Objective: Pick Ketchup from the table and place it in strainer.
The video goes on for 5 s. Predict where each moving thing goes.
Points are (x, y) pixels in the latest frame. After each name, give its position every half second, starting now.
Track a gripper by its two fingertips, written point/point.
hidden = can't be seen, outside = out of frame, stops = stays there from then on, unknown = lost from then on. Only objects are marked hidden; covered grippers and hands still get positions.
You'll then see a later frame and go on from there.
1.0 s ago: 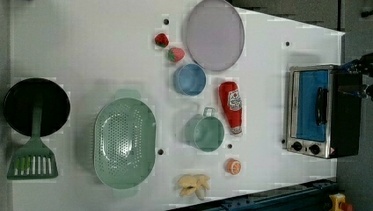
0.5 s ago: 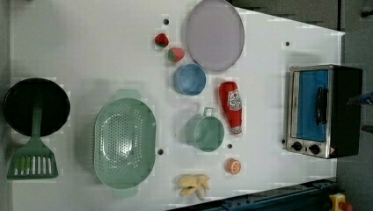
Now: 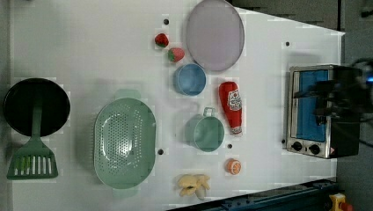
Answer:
red plush ketchup bottle: (231, 105) (231, 105) (231, 105) (232, 104) (238, 100) (252, 95) (269, 87) (221, 102) (167, 120) (124, 134) (124, 135)
black robot gripper: (294, 96)/(315, 112) (249, 112)/(254, 111) (236, 108)/(242, 108) (223, 112)/(231, 111) (223, 112)/(228, 112) (235, 104)/(239, 105) (247, 98)/(251, 100) (206, 112)/(211, 113) (160, 127)/(167, 127) (132, 137)/(141, 137) (190, 122)/(208, 127)

